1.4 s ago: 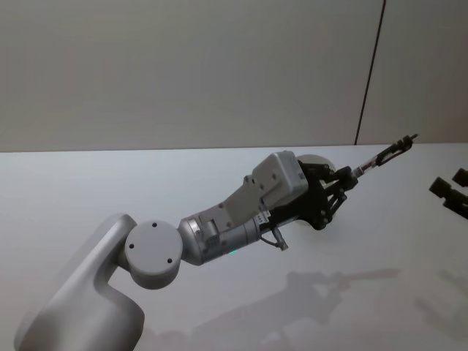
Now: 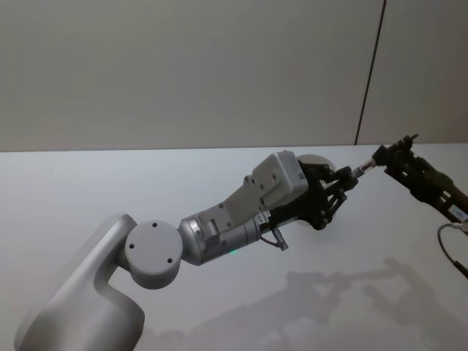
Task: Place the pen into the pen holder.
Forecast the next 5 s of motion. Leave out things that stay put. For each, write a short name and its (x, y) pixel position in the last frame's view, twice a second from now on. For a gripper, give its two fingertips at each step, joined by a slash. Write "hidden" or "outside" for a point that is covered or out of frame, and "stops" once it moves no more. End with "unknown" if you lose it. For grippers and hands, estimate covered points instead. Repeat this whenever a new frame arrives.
black pen: (372, 165) (372, 165) (372, 165) (372, 165) (372, 165) (372, 165) (372, 165) (372, 165) (373, 165) (375, 164) (375, 154)
robot's left gripper: (346, 176)/(350, 183) (346, 176)/(350, 183) (346, 176)/(350, 183) (346, 176)/(350, 183) (346, 176)/(350, 183) (346, 176)/(350, 183) (346, 176)/(350, 183) (346, 176)/(350, 183) (345, 173)/(353, 186) (340, 161)/(361, 197) (335, 155)/(364, 204)
robot's right gripper: (377, 153)/(399, 151) (370, 149)/(391, 148) (368, 149)/(385, 147) (374, 145)/(388, 142) (382, 144)/(393, 140) (388, 148)/(397, 143) (393, 147)/(400, 143) (404, 145)/(406, 144) (410, 144)/(411, 144) (412, 145)/(413, 145) (416, 137)/(418, 137)

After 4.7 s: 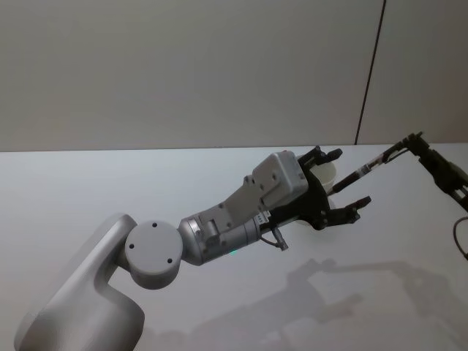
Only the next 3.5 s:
black pen: (375, 163) (375, 149) (376, 134) (369, 128) (352, 135) (335, 142) hidden hidden
robot's right gripper: (413, 144)/(414, 144) (419, 131)/(421, 130) (414, 112)/(417, 111) (396, 103)/(399, 102) (374, 109)/(378, 108) (349, 121)/(352, 119) (330, 127)/(339, 121) (319, 131)/(341, 117)

